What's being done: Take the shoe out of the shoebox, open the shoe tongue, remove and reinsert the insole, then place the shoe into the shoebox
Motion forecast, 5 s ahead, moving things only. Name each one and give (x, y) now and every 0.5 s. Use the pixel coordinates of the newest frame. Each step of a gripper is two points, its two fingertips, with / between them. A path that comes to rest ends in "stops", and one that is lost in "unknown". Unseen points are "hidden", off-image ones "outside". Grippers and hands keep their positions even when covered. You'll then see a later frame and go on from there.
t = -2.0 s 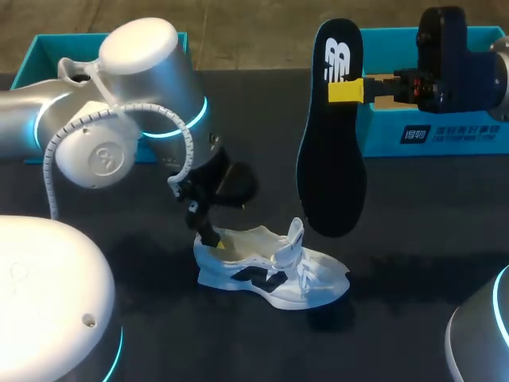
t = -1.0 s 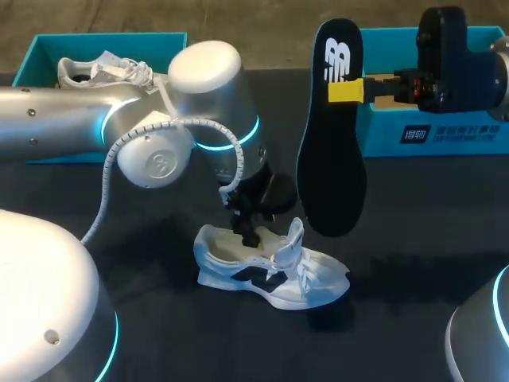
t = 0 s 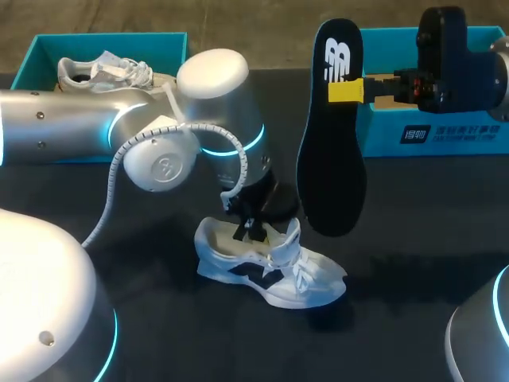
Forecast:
white sneaker: (270, 267) (249, 272) (228, 277) (213, 286) (214, 298) (223, 301) (232, 294) stops
robot's left gripper: (265, 241)/(264, 242) (254, 234)/(252, 235) (233, 239)/(231, 240) (222, 253)/(219, 254) (227, 271)/(224, 271) (236, 273)/(234, 274) (258, 265)/(241, 267) (279, 236)/(236, 249) (257, 200)/(221, 227) (245, 193)/(216, 224) (236, 169)/(220, 198)

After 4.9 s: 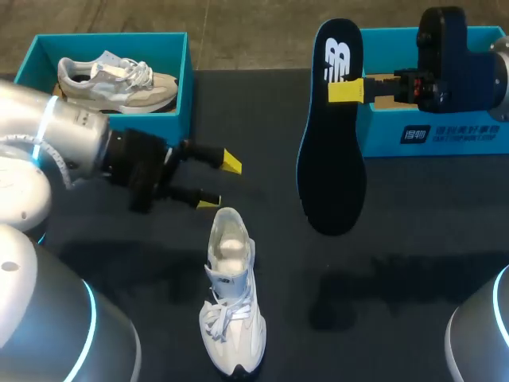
black and blue insole: (332, 132) (332, 132) (325, 126) (318, 120) (317, 125) (315, 132) (312, 135) (305, 139) (293, 144) (278, 148) (278, 148)
robot's left gripper: (240, 171)/(221, 201) (226, 154)/(220, 181) (223, 145)/(219, 172) (222, 144)/(218, 172) (222, 144)/(218, 172) (222, 144)/(218, 172) (223, 140)/(220, 167) (240, 128)/(239, 153) (251, 120)/(253, 145) (264, 115)/(265, 140) (272, 121)/(272, 134)
robot's right gripper: (328, 94)/(328, 94) (328, 94)/(328, 94) (330, 89)/(330, 89) (311, 76)/(311, 76) (307, 72)/(307, 73) (305, 89)/(305, 90) (302, 92)/(302, 93) (300, 93)/(300, 94) (282, 100)/(282, 101) (274, 103)/(274, 104) (273, 103)/(273, 104)

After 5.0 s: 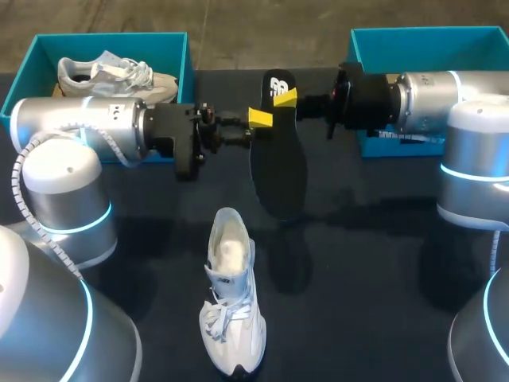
black and blue insole: (278, 148) (279, 147) (270, 148) (253, 149) (236, 151) (230, 145) (225, 138) (219, 130) (218, 114) (214, 111) (211, 116)
robot's left gripper: (272, 121)/(272, 134) (279, 127)/(279, 133) (280, 127)/(280, 129) (258, 125)/(258, 127) (233, 134)/(233, 136) (229, 132)/(229, 135) (225, 125)/(224, 128) (216, 128)/(216, 131) (216, 123)/(216, 126) (211, 123)/(211, 124) (210, 121)/(209, 121)
robot's right gripper: (273, 103)/(273, 104) (273, 103)/(273, 105) (274, 98)/(273, 108) (290, 89)/(286, 126) (301, 95)/(296, 133) stops

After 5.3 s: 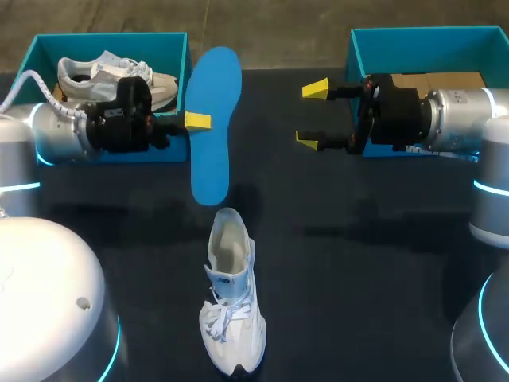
black and blue insole: (212, 124) (222, 138) (231, 153) (235, 159) stops
robot's left gripper: (211, 123)/(210, 121) (221, 134)/(220, 132) (233, 147)/(232, 145) stops
robot's right gripper: (302, 95)/(297, 134) (302, 95)/(296, 134) (302, 95)/(296, 134) (302, 95)/(301, 132) (291, 62)/(309, 105) (244, 42)/(283, 80) (200, 53)/(254, 72) (179, 79)/(239, 85) (169, 78)/(229, 84) (200, 83)/(254, 101) (228, 95)/(271, 123)

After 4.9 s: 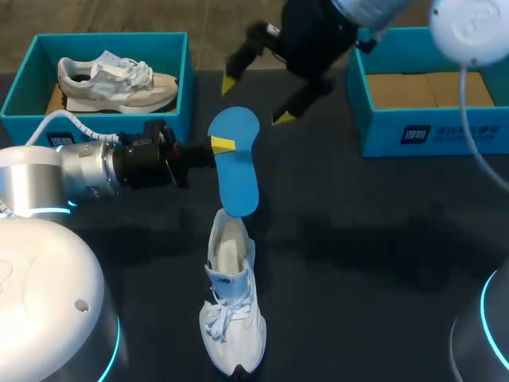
black and blue insole: (235, 160) (235, 160) (235, 161) (234, 158) (227, 147) (220, 122) (221, 104) (220, 101) (220, 105) (220, 116) (224, 120)
robot's left gripper: (235, 147)/(234, 145) (235, 147)/(234, 145) (235, 147)/(234, 145) (235, 147)/(234, 145) (227, 137)/(226, 136) (220, 123)/(219, 123) (227, 117)/(227, 118) (224, 115)/(224, 117) (225, 115)/(225, 118) (225, 116)/(225, 119) (230, 112)/(230, 114)
robot's right gripper: (224, 92)/(269, 118) (238, 103)/(270, 137) (250, 116)/(268, 152) (260, 112)/(263, 150) (266, 111)/(268, 149) stops

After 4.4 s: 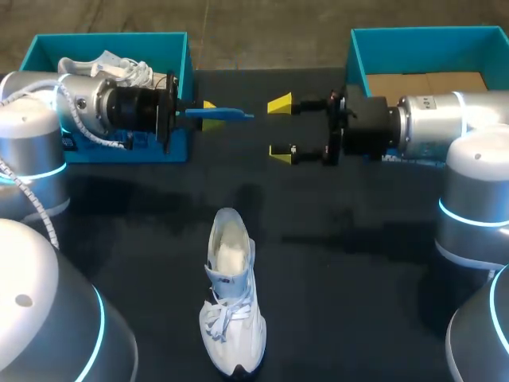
black and blue insole: (220, 115) (223, 119) (227, 123) (228, 126) (227, 127) (227, 127) (227, 127) (227, 127) (227, 127) (227, 126) (232, 124)
robot's left gripper: (224, 116)/(224, 119) (229, 111)/(228, 114) (228, 113)/(229, 115) (228, 113)/(228, 115) (228, 112)/(228, 114) (228, 112)/(228, 114) (228, 112)/(228, 114) (228, 112)/(228, 114) (228, 112)/(228, 114) (228, 112)/(228, 114) (216, 104)/(216, 129)
robot's right gripper: (268, 111)/(270, 149) (268, 111)/(270, 149) (268, 111)/(270, 149) (268, 111)/(270, 149) (260, 108)/(268, 142) (245, 116)/(256, 140) (230, 126)/(237, 140) (227, 128)/(233, 140) (226, 130)/(231, 141) (225, 133)/(226, 135) (229, 128)/(229, 130)

